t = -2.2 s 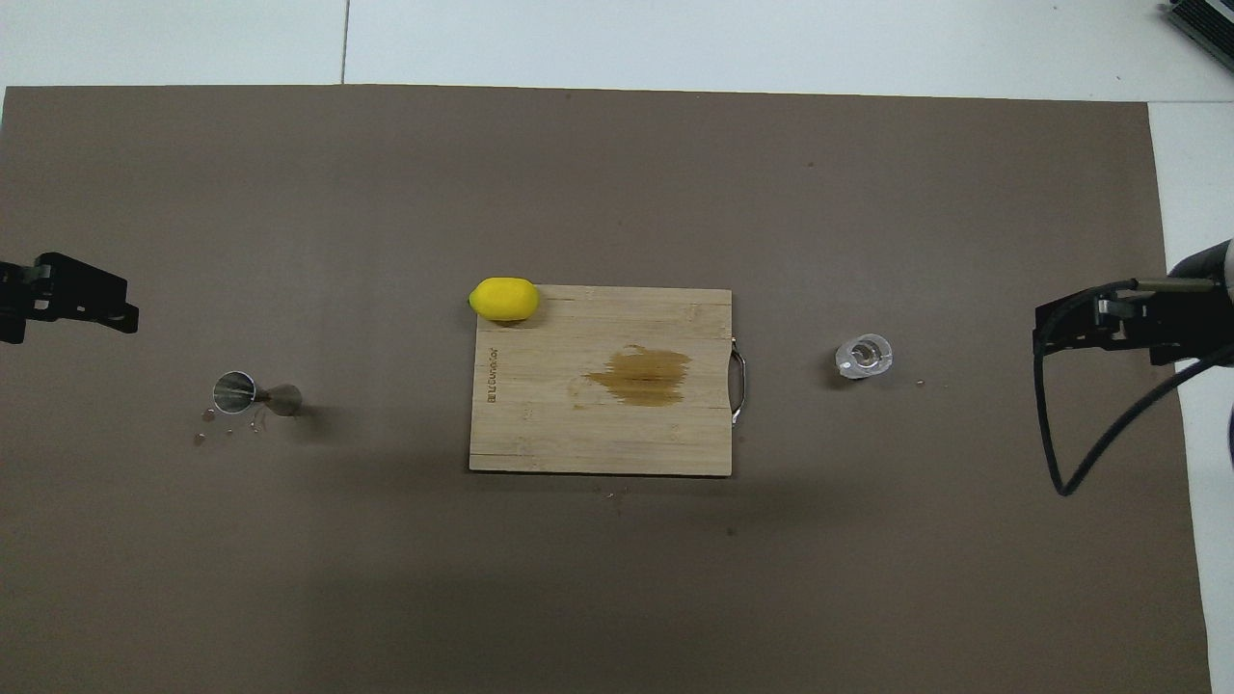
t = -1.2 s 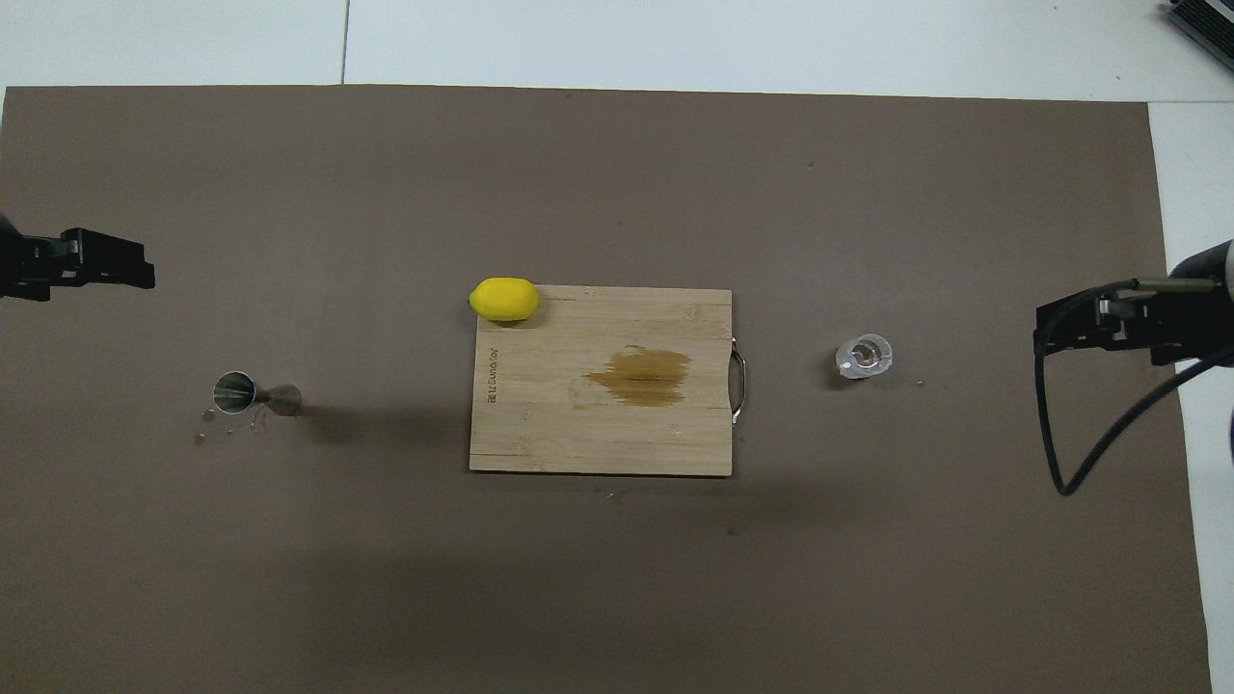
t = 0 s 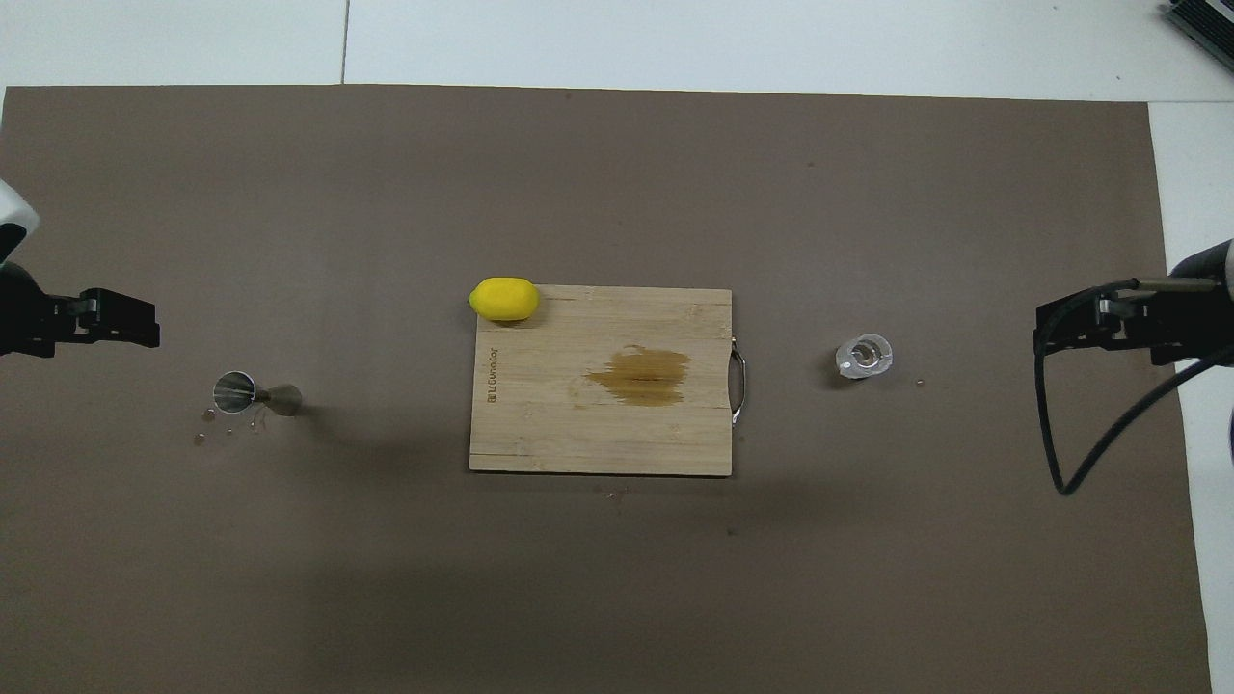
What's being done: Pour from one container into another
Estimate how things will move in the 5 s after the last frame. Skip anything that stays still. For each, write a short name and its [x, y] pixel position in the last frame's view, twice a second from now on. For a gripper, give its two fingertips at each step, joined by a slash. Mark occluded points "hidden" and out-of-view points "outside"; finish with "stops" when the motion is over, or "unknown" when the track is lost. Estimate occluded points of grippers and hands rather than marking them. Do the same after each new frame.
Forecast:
robot's left gripper: [147, 333]/[48, 344] [126, 353]/[31, 372] [71, 340]/[5, 366] [31, 364]/[8, 360] [62, 406]/[73, 369] [133, 434]/[147, 376] [169, 443]/[178, 372] [181, 445]/[184, 370] [222, 430]/[224, 356] [236, 433]/[240, 359] [233, 437]/[240, 362]
robot's right gripper: [1153, 351]/[1043, 343] [1154, 351]/[1043, 343] [1157, 352]/[1046, 343] [1196, 357]/[1078, 347] [1170, 334]/[1058, 325] [1156, 305]/[1046, 297] [1138, 284]/[1031, 276] [1120, 320]/[1018, 312] [1116, 334]/[1013, 326] stops

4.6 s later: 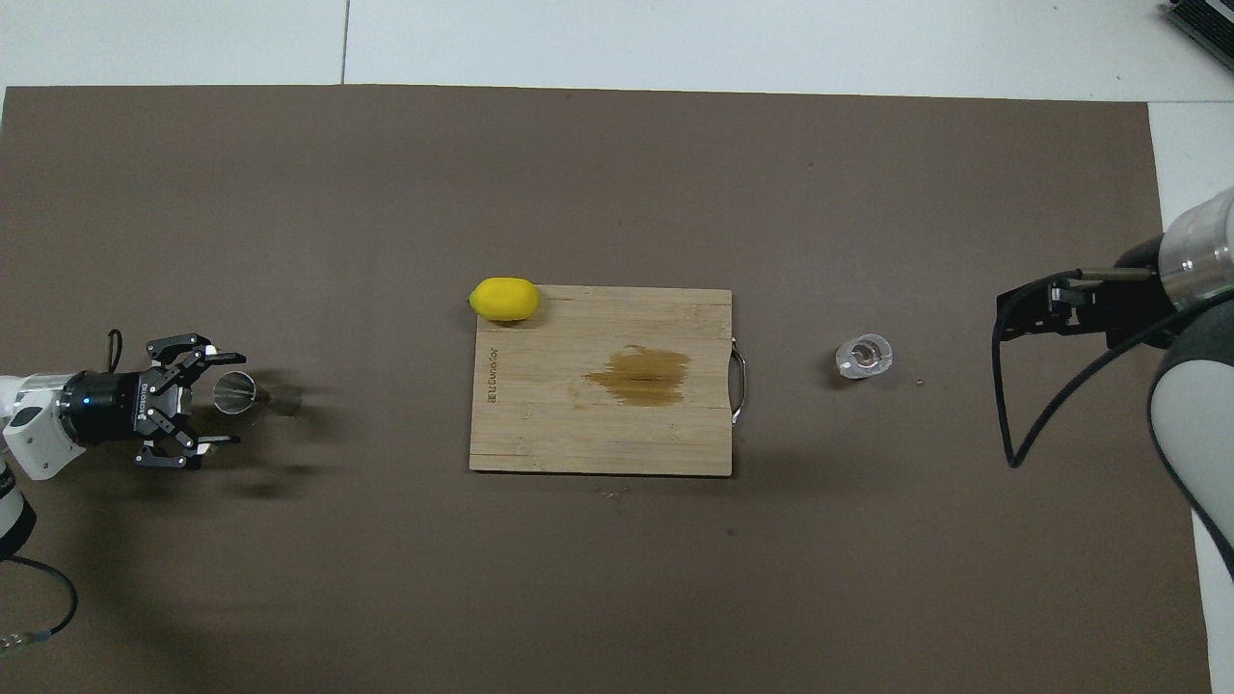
metal jigger: [239, 393] [239, 393] [239, 393] [237, 397] [249, 391] [295, 379] [389, 374] [487, 369] [584, 365] [628, 364] [634, 367]
robot's left gripper: [235, 434]/[240, 360] [234, 437]/[240, 362] [242, 430]/[247, 368] [246, 417]/[250, 376] [253, 412]/[257, 371] [303, 398]/[311, 356] [396, 395]/[402, 352] [507, 387]/[506, 345] [614, 376]/[604, 336] [647, 371]/[631, 333] [659, 378]/[643, 341]
robot's right gripper: [1108, 335]/[1005, 328] [1109, 334]/[1007, 331] [1111, 335]/[1009, 331] [1108, 339]/[1006, 336] [1108, 340]/[1006, 336] [1108, 340]/[1006, 336] [1108, 340]/[1006, 336] [1108, 340]/[1007, 336] [1108, 334]/[1007, 325] [1094, 341]/[998, 308] [1031, 371]/[966, 307]

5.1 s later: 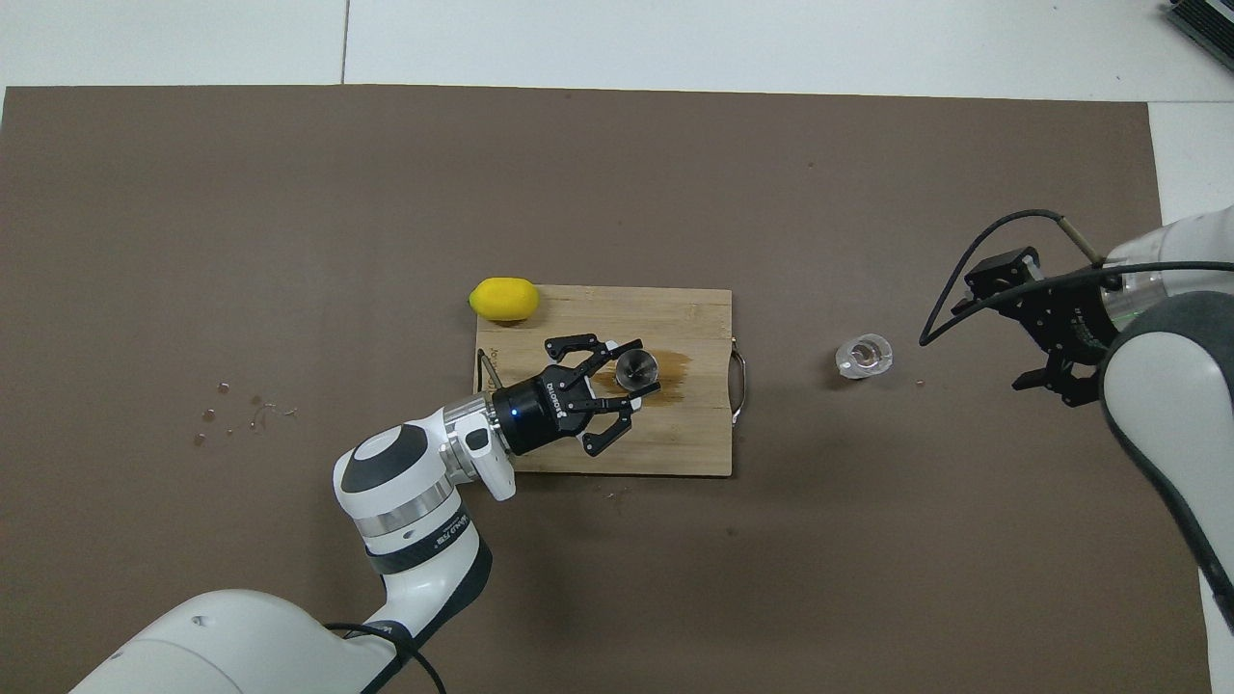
clear shot glass: [864, 357] [864, 357] [864, 357] [864, 357] [864, 357] [865, 358] [856, 351] [794, 335] [731, 334] [688, 356] [671, 363]
robot's left gripper: [659, 379]/[642, 341] [631, 401]/[601, 336] [558, 424]/[533, 359] [446, 460]/[435, 389] [294, 492]/[304, 417] [126, 483]/[149, 406] [71, 451]/[95, 368] [83, 421]/[86, 342] [28, 428]/outside [20, 423]/outside [10, 394]/outside
robot's right gripper: [1019, 376]/[961, 309] [971, 374]/[942, 304] [929, 386]/[915, 318] [897, 395]/[887, 329] [864, 395]/[861, 330] [847, 382]/[846, 345] [840, 370]/[841, 334] [782, 360]/[782, 322] [728, 359]/[725, 319] [695, 380]/[686, 341] [689, 382]/[676, 344]

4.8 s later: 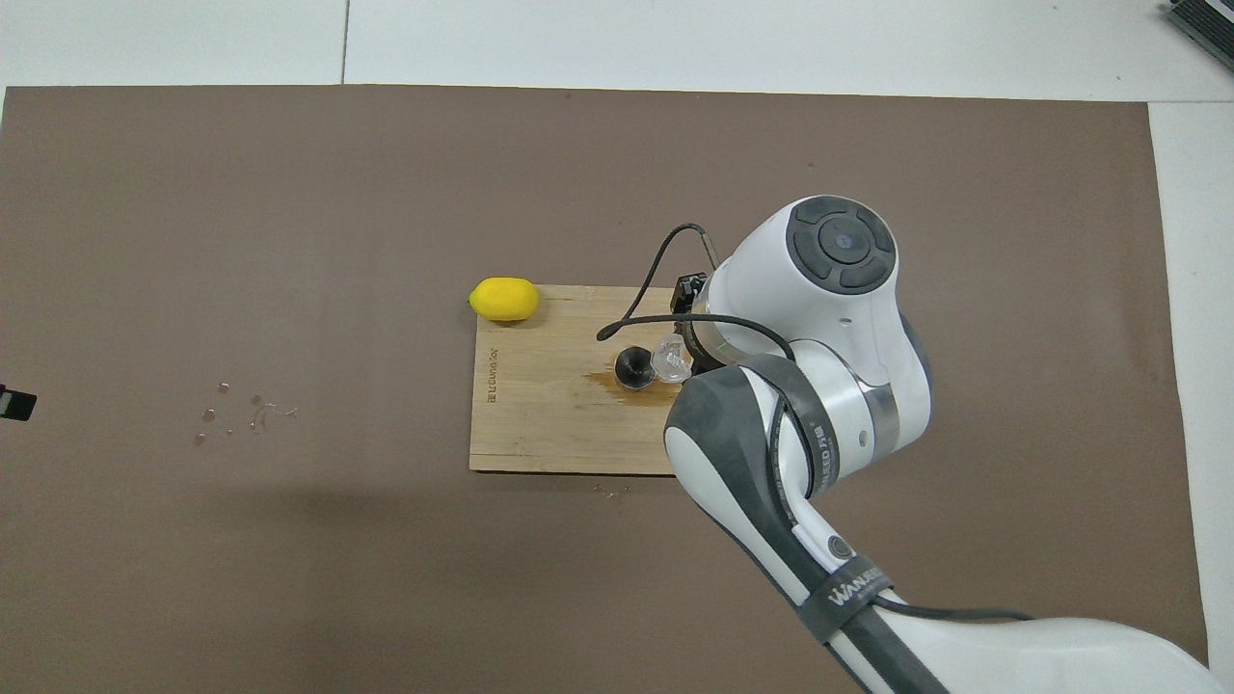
clear shot glass: [673, 360] [668, 368] [662, 373] [657, 375] [658, 373] [659, 366] [658, 356] [670, 346] [716, 341] [818, 350] [861, 354]
robot's left gripper: [18, 405]/outside [96, 359]/outside [74, 347]/outside [76, 346]/outside [62, 339]/outside [59, 349]/outside [53, 351]/outside [54, 342]/outside [53, 327]/outside [74, 322]/outside [81, 322]/outside
robot's right gripper: [690, 380]/[679, 340] [694, 382]/[679, 344] [692, 381]/[675, 344] [686, 384]/[668, 347] [686, 381]/[668, 344] [685, 376]/[669, 337] [681, 371]/[668, 333] [682, 368]/[673, 328] [711, 365]/[703, 327] [812, 376]/[802, 339] [853, 376]/[846, 340]

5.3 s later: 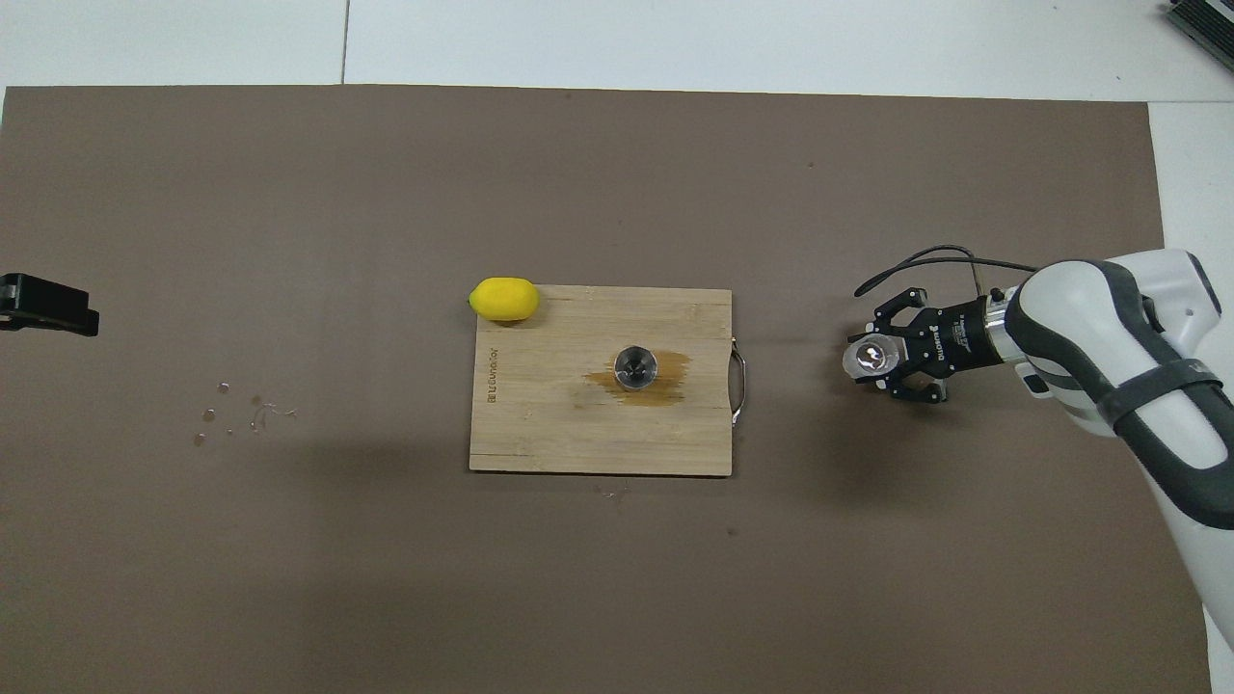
robot's right gripper: [858, 377]/[851, 342] [862, 384]/[854, 344] [902, 391]/[893, 326] [971, 380]/[944, 315] [958, 362]/[894, 329] [1004, 346]/[922, 324] [1099, 311]/[998, 291] [1122, 322]/[1017, 308] [1113, 332]/[1008, 321] stops

